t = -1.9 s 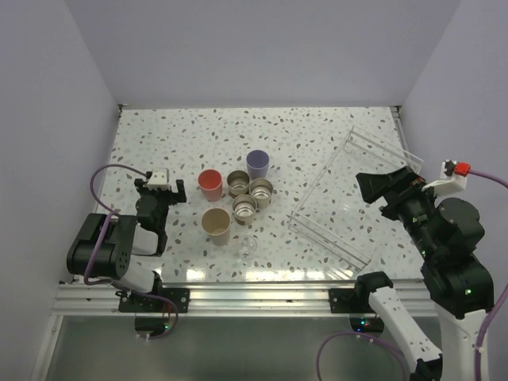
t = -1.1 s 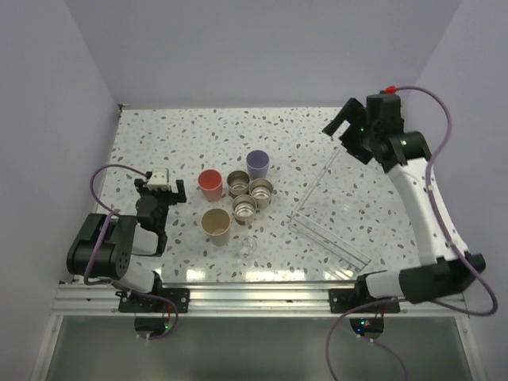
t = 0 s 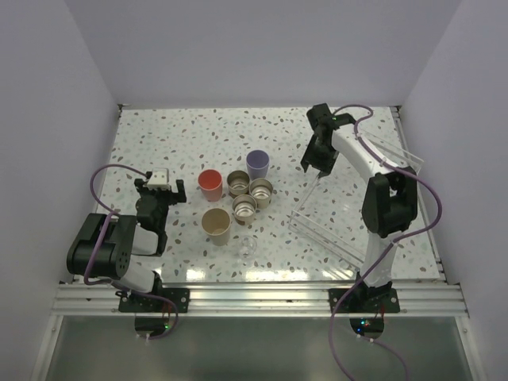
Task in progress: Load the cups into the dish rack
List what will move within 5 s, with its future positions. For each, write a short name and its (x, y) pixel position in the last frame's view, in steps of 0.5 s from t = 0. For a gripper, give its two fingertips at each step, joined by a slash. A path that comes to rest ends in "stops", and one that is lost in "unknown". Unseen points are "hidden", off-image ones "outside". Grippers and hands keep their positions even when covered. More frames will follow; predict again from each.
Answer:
white wire dish rack: (356, 196) (355, 194) (339, 185) (325, 182) stops
pink cup: (210, 185) (210, 185) (210, 185) (210, 185) (210, 185) (210, 185) (210, 185) (210, 185) (207, 183) (204, 172) (202, 139)
robot's left gripper: (154, 178)/(181, 179) (153, 178)/(181, 179) (147, 146)/(176, 145) (167, 152)/(193, 150) (167, 159)/(193, 158) (172, 166)/(198, 166) (185, 174)/(208, 175) (194, 182)/(206, 182) (200, 181)/(201, 181) (191, 163)/(192, 163) (190, 135)/(191, 134)
robot's right gripper: (307, 171)/(320, 177) (317, 175)/(317, 176) (300, 179)/(301, 179) (285, 186)/(286, 186) (278, 184)/(294, 183) (283, 164)/(307, 165) (301, 182)/(325, 184) (311, 194)/(337, 196) (309, 200)/(338, 201) (300, 195)/(330, 196) (265, 169)/(289, 172)

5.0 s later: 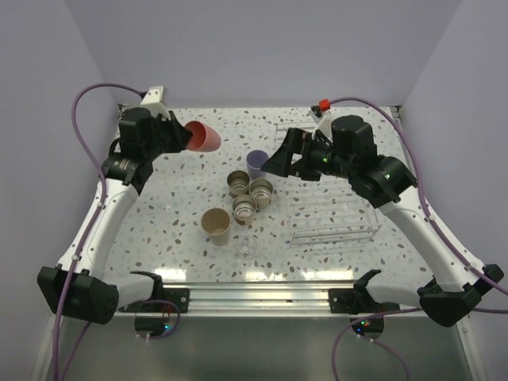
pink cup: (202, 137) (208, 133) (215, 129) (213, 131) (214, 130) (220, 129) (223, 126) (226, 129) (264, 108) (288, 110) (311, 119)
robot's left gripper: (190, 133)/(191, 133) (202, 122)/(202, 122) (205, 122)/(205, 122) (206, 124)/(205, 124) (205, 122)/(205, 122) (216, 122)/(216, 122) (217, 119)/(217, 119) (213, 126)/(215, 124) (179, 135)/(192, 122) (132, 159)/(154, 141) (123, 176)/(152, 161)
robot's right gripper: (263, 166)/(286, 169) (246, 119)/(254, 131) (245, 116)/(251, 130) (245, 110)/(248, 125) (238, 113)/(240, 128) (231, 113)/(232, 129) (231, 115)/(231, 127) (233, 118)/(235, 129) (271, 96)/(275, 108) (289, 100)/(303, 108) (305, 108)/(325, 112)

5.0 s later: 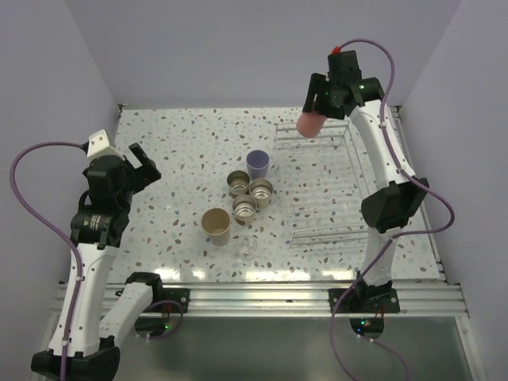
pink cup: (313, 120) (302, 134) (293, 145) stops
tall beige cup: (217, 226) (217, 226) (217, 226) (217, 226) (217, 226) (216, 225) (214, 224) (215, 221) (212, 182) (221, 147) (238, 137)
robot's left gripper: (123, 177)/(152, 162) (135, 181)/(165, 170) (136, 187)/(167, 177) (138, 187)/(169, 179) (157, 204)/(186, 199) (175, 222)/(200, 217) (192, 220)/(212, 217) (203, 220)/(204, 219) (200, 188)/(201, 188) (208, 141)/(209, 141) (224, 134)/(225, 134)
robot's right gripper: (305, 111)/(325, 115) (292, 137)/(311, 139) (286, 138)/(304, 141) (280, 139)/(303, 143) (290, 128)/(319, 132) (303, 168)/(331, 172) (305, 171)/(334, 174) (308, 178)/(336, 181) (305, 177)/(332, 180) (280, 150)/(297, 159) (275, 133)/(281, 141)

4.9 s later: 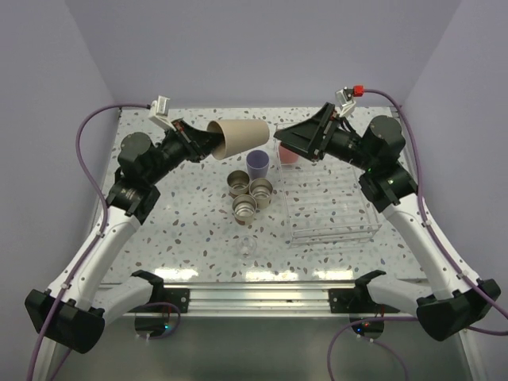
tall beige cup: (238, 138) (240, 132) (240, 133) (238, 133) (236, 138) (251, 126) (290, 113) (319, 121) (320, 129) (315, 140) (313, 138)
robot's left gripper: (223, 134)/(224, 134) (227, 128)/(227, 128) (227, 128)/(227, 128) (227, 130)/(227, 130) (222, 143)/(227, 143) (196, 161)/(215, 158) (177, 172)/(202, 167) (161, 170)/(191, 166) (163, 167)/(193, 164) (161, 165)/(191, 162) (161, 162)/(191, 159)
robot's right gripper: (276, 133)/(282, 142) (270, 128)/(273, 139) (261, 123)/(261, 133) (254, 123)/(254, 130) (251, 126)/(252, 134) (265, 115)/(272, 121) (296, 100)/(315, 103) (317, 108)/(340, 109) (316, 117)/(337, 117) (311, 131)/(330, 132) (308, 128)/(327, 130)

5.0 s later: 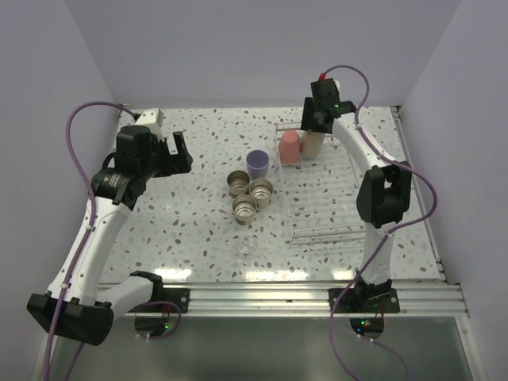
cream metal cup with brown band: (245, 210) (245, 210) (245, 210) (245, 210) (245, 210) (245, 210) (244, 210) (243, 213) (244, 203) (255, 172) (252, 149)
robot's left gripper: (161, 162)/(191, 159) (164, 162)/(194, 160) (172, 164)/(200, 162) (196, 179)/(221, 178) (209, 198)/(233, 198) (219, 207)/(241, 207) (226, 210)/(237, 210) (233, 210)/(234, 210) (233, 201)/(233, 201) (243, 168)/(244, 168) (237, 145)/(237, 145)
robot's right gripper: (308, 128)/(327, 130) (305, 133)/(331, 135) (311, 120)/(339, 124) (317, 145)/(346, 149) (320, 170)/(349, 171) (315, 172)/(344, 172) (315, 177)/(343, 177) (316, 177)/(345, 177) (318, 174)/(346, 175) (299, 164)/(316, 169) (295, 139)/(295, 146)

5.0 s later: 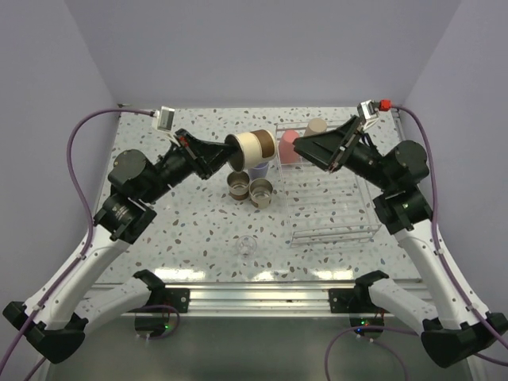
cream metal cup with brown band: (252, 149) (256, 141) (258, 138) (260, 139) (261, 141) (263, 143) (289, 133) (324, 138) (338, 145) (339, 144) (335, 142)
robot's left gripper: (237, 146)/(237, 146) (243, 136)/(244, 136) (244, 134)/(244, 134) (246, 136)/(247, 136) (247, 137)/(248, 137) (241, 141)/(255, 146) (212, 156)/(236, 154) (188, 159)/(217, 156) (180, 163)/(210, 160) (176, 164)/(206, 160) (181, 161)/(213, 159)
robot's right gripper: (295, 140)/(295, 147) (285, 136)/(279, 144) (284, 130)/(274, 140) (280, 130)/(269, 141) (275, 132)/(268, 140) (272, 137)/(267, 145) (297, 125)/(305, 132) (326, 128)/(347, 134) (333, 138)/(355, 140) (334, 136)/(354, 138) (329, 134)/(349, 137)

